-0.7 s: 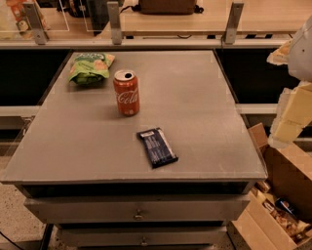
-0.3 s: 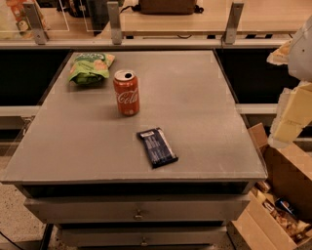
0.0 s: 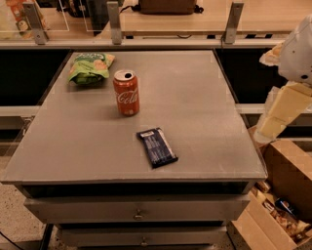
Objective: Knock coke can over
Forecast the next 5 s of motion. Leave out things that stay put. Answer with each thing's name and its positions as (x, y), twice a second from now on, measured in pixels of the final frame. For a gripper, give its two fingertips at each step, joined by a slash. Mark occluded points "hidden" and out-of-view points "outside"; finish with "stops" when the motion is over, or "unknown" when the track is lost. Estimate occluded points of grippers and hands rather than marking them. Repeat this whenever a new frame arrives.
red coke can: (127, 93) (127, 93) (127, 93) (127, 93) (127, 93) (127, 93) (128, 92) (127, 89) (130, 83) (145, 84) (172, 90)
robot gripper: (259, 139)/(261, 60) (215, 129)/(229, 63) (175, 114)/(197, 56) (144, 103)/(169, 49) (124, 103)/(149, 56) (121, 101)/(141, 65) (119, 99)/(132, 74) (116, 96)/(125, 78) (120, 92)/(127, 76) (136, 94)/(141, 79) (166, 103)/(167, 86)

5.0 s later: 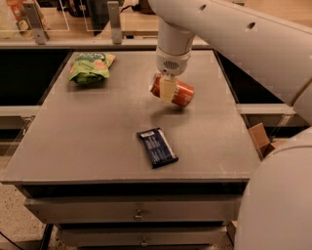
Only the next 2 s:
red coke can: (172, 90) (190, 87) (191, 87) (184, 88) (177, 89)
robot gripper: (166, 103)/(167, 86) (183, 101)/(183, 85) (190, 102)/(189, 82) (191, 104)/(189, 78) (192, 107)/(190, 75)

